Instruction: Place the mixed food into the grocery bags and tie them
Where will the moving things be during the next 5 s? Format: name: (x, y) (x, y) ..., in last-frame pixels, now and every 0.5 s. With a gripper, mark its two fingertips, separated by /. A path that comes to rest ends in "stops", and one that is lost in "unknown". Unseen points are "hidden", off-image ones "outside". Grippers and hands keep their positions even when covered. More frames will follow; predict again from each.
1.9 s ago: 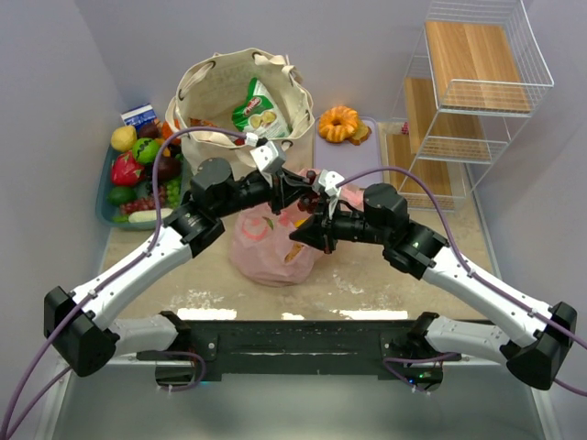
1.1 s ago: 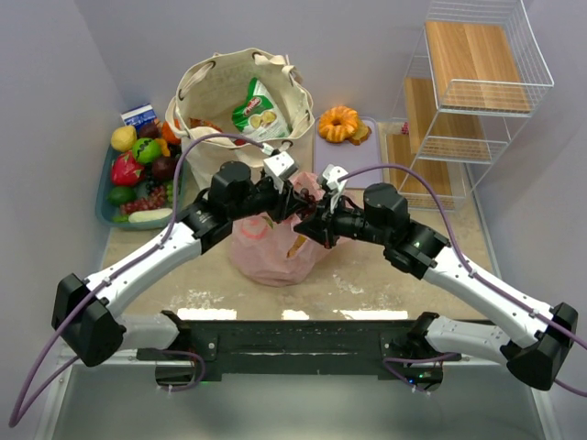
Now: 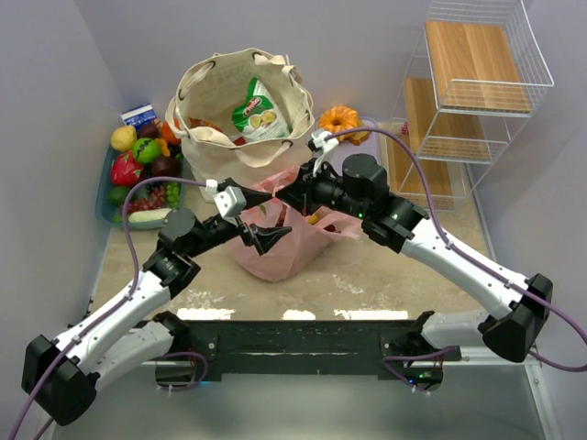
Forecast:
pink plastic bag: (288, 226) (287, 226) (287, 227) (287, 229) (285, 231) (283, 232) (281, 233) (280, 231) (278, 227) (266, 235) (260, 243)
dark red grape bunch: (307, 225) hidden (290, 227) (290, 229) (290, 231) (291, 232) hidden hidden hidden hidden hidden
robot's left gripper: (274, 196)/(291, 226) (276, 189)/(296, 216) (283, 213)/(283, 213) (275, 230)/(275, 230) (274, 234)/(274, 234) (272, 234)/(272, 234) (271, 234)/(271, 234) (270, 234)/(270, 234) (255, 210)/(255, 210) (257, 209)/(257, 209) (261, 232)/(261, 232)
robot's right gripper: (277, 193)/(277, 193) (271, 191)/(271, 191) (269, 191)/(281, 183) (296, 211)/(313, 198) (298, 226)/(309, 216) (296, 232)/(307, 220) (287, 237)/(305, 220) (303, 223)/(305, 222) (324, 186)/(324, 186) (293, 221)/(309, 203) (276, 250)/(284, 232)

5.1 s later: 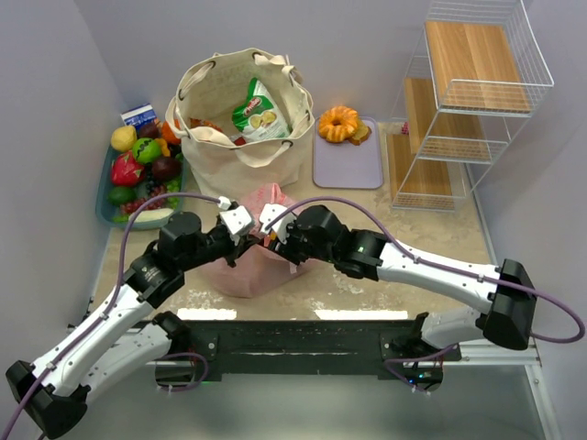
pink plastic bag: (260, 244) (260, 244) (263, 244) (275, 243) (289, 251) (289, 253) (289, 257) (289, 258) (290, 252) (299, 242) (310, 236)
robot's left gripper: (261, 237)/(261, 237) (259, 239)/(259, 239) (254, 236)/(254, 236) (242, 199)/(242, 199) (252, 200)/(252, 200) (264, 200)/(264, 200) (268, 210)/(268, 210) (267, 212)/(267, 212) (266, 211)/(266, 211) (253, 193)/(253, 193) (277, 205)/(277, 205)
robot's right gripper: (278, 247)/(284, 232) (281, 251)/(290, 228) (296, 230)/(297, 230) (346, 189)/(346, 189) (349, 216)/(350, 216) (305, 217)/(335, 189) (301, 212)/(317, 177) (297, 232)/(305, 197) (303, 217)/(303, 217) (372, 155)/(372, 155) (336, 181)/(369, 163)

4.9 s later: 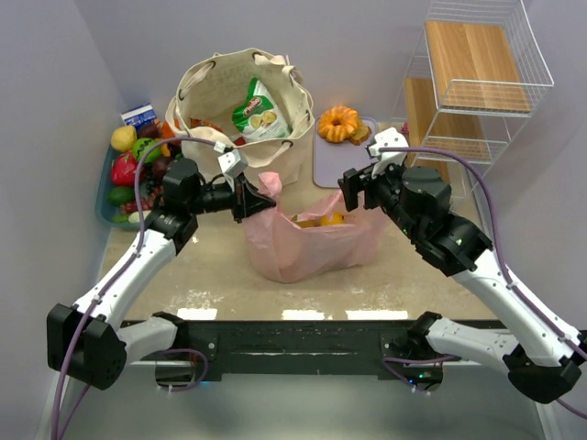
robot's left gripper: (275, 202)/(275, 202) (280, 218)/(280, 218) (281, 223)/(281, 223) (282, 225)/(282, 225) (280, 210)/(284, 234) (290, 192)/(295, 219) (303, 214)/(304, 228) (302, 215)/(302, 215) (276, 206)/(276, 206) stops
robot's right gripper: (340, 179)/(371, 163) (289, 202)/(304, 166) (272, 219)/(278, 185) (270, 206)/(271, 203) (275, 200)/(275, 200) (276, 199)/(276, 198) (277, 194)/(277, 194) (282, 197)/(297, 168) (313, 221)/(320, 178) (329, 236)/(336, 197) (336, 224)/(340, 214)

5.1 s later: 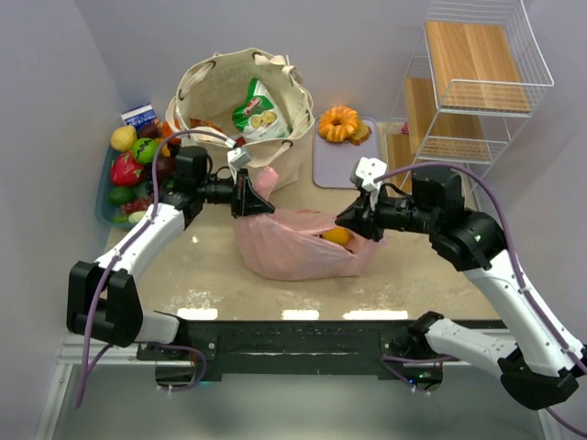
dark red grape bunch: (326, 240) (317, 250) (313, 250) (310, 253) (309, 254) (309, 250) (310, 252) (309, 252) hidden (307, 250) (307, 252)
robot's left gripper: (274, 209)/(274, 209) (305, 218)/(305, 218) (307, 217)/(307, 227) (306, 217)/(306, 232) (305, 218)/(304, 235) (305, 219)/(300, 242) (305, 211)/(305, 233) (303, 213)/(305, 223) (303, 219)/(303, 219) (305, 224)/(305, 224) (305, 229)/(305, 229)
robot's right gripper: (336, 220)/(337, 217) (299, 206)/(299, 206) (281, 201)/(281, 201) (276, 203)/(276, 203) (275, 208)/(275, 208) (284, 200)/(284, 200) (274, 199)/(274, 199) (268, 197)/(268, 197) (270, 188)/(279, 180) (277, 174)/(294, 156) (283, 183)/(297, 171)

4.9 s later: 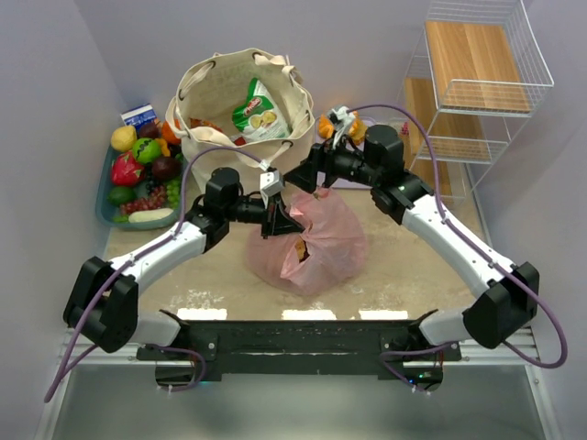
robot's left gripper: (305, 229)/(305, 229) (303, 226)/(303, 226) (288, 201)/(297, 227) (288, 188)/(294, 223) (294, 206)/(292, 242) (287, 207)/(290, 242) (285, 227)/(286, 251) (284, 240)/(284, 240) (285, 213)/(285, 213) (287, 206)/(287, 206) (281, 198)/(292, 218)
robot's right gripper: (284, 176)/(300, 164) (289, 194)/(292, 191) (292, 191)/(292, 191) (293, 189)/(293, 189) (293, 189)/(293, 189) (293, 189)/(293, 189) (294, 188)/(294, 188) (301, 183)/(301, 183) (301, 210)/(301, 210) (291, 232)/(291, 232) (298, 229)/(298, 229)

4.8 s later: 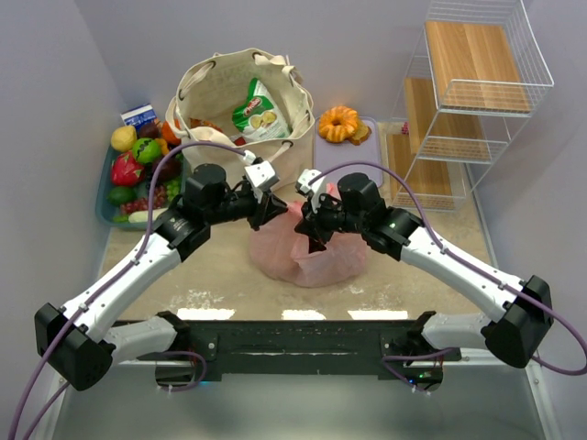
pink plastic bag: (309, 242) (309, 242) (309, 242) (308, 246) (308, 245) (307, 243) (307, 238) (307, 232) (307, 229) stops
robot's left gripper: (286, 205)/(288, 208) (279, 195)/(292, 225) (289, 195)/(297, 215) (296, 210)/(296, 210) (297, 213)/(297, 213) (293, 212)/(293, 212) (293, 216)/(293, 216) (290, 209)/(290, 209) (289, 203)/(289, 203) (290, 195)/(290, 195) (290, 196)/(290, 196)
robot's right gripper: (296, 228)/(296, 228) (298, 229)/(298, 229) (299, 228)/(299, 228) (298, 233)/(298, 233) (285, 245)/(285, 245) (301, 231)/(301, 231) (308, 216)/(308, 216) (308, 203)/(308, 203) (306, 200)/(314, 196) (308, 236)/(327, 218) (304, 204)/(323, 192)

